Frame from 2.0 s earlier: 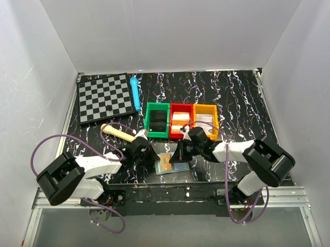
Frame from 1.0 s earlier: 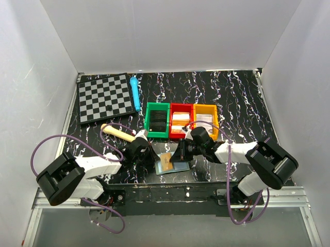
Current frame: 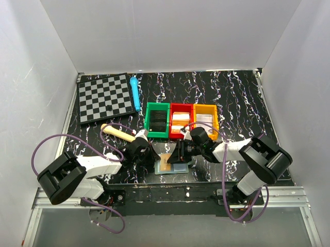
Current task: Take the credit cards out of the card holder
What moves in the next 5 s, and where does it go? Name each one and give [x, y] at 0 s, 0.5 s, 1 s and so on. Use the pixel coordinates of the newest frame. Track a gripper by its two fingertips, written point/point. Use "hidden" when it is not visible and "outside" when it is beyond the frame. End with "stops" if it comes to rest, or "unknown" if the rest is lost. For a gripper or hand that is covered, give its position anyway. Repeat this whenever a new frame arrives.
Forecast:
orange credit card: [166, 163] [165, 163] [165, 162] [166, 161] [167, 162] [168, 162] [170, 162] [174, 161] [178, 156] [181, 157] [178, 170]
robot's left gripper: [159, 158]/[160, 158] [160, 158]/[160, 158] [160, 158]/[160, 158] [160, 158]/[160, 158] [160, 158]/[161, 158] [160, 159]/[161, 158] [160, 159]/[161, 158] [159, 159]/[160, 159] [155, 156]/[163, 154] [158, 143]/[166, 146] [171, 154]/[172, 161]
robot's right gripper: [167, 161]/[169, 162] [167, 161]/[169, 162] [165, 158]/[167, 159] [165, 157]/[167, 158] [168, 158]/[169, 159] [170, 159]/[170, 159] [172, 160]/[172, 160] [177, 159]/[177, 159] [180, 154]/[180, 154] [182, 156]/[182, 156] [179, 167]/[179, 167]

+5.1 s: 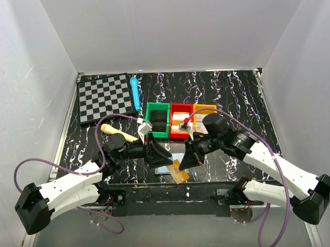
orange credit card: [178, 171] [177, 169] [173, 162] [174, 160] [173, 160] [184, 130] [188, 123] [185, 124] [182, 125] stops
robot's left gripper: [171, 155]/[173, 162] [173, 165]/[173, 166] [169, 160]/[169, 160] [170, 158]/[170, 158] [169, 156]/[170, 160] [145, 139]/[150, 142] [145, 140]/[150, 142] [148, 143]/[152, 145] [150, 145]/[154, 147] [151, 148]/[155, 149] [151, 148]/[155, 149]
robot's right gripper: [179, 168]/[179, 168] [177, 166]/[177, 166] [177, 160]/[180, 156] [176, 157]/[176, 156] [175, 156]/[175, 156] [187, 127]/[187, 127] [188, 121]/[188, 121] [184, 124]/[184, 124] stops

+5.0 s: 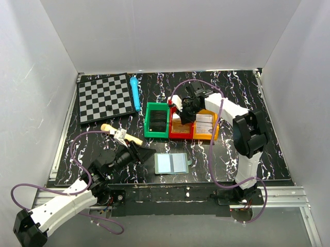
robot's right gripper: [182, 124]/[182, 124] [181, 121]/[181, 121] [181, 128]/[181, 128] [181, 131]/[181, 131] [180, 128]/[180, 128] [181, 126]/[181, 126] [181, 124]/[181, 124] [181, 124]/[181, 124] [181, 123]/[181, 122] [181, 122]/[182, 120] [179, 103]/[184, 97]

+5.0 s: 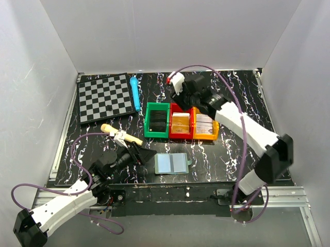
robot's left gripper: [148, 150]/[156, 151] [148, 151]/[159, 149] [147, 154]/[159, 151] [150, 157]/[161, 155] [149, 158]/[160, 156] [150, 159]/[161, 157] [158, 158]/[168, 157] [168, 159]/[176, 159] [173, 161]/[180, 161] [174, 162]/[181, 163] [175, 162]/[183, 163]
robot's right gripper: [178, 104]/[184, 98] [181, 140]/[195, 133] [189, 154]/[204, 151] [187, 158]/[191, 158] [189, 162]/[193, 161] [190, 161]/[190, 161] [187, 160]/[187, 160] stops

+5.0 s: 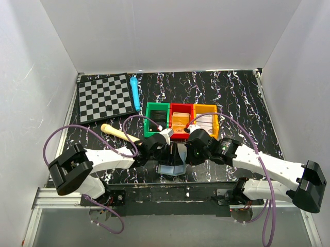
robot's left gripper: [175, 162]/[183, 163] [176, 163]/[181, 163] [174, 160]/[180, 161] [171, 161]/[178, 162] [171, 162]/[180, 163] [173, 163]/[183, 165] [173, 163]/[180, 164] [171, 161]/[180, 162] [166, 160]/[175, 161] [160, 158]/[172, 159] [161, 159]/[174, 160]

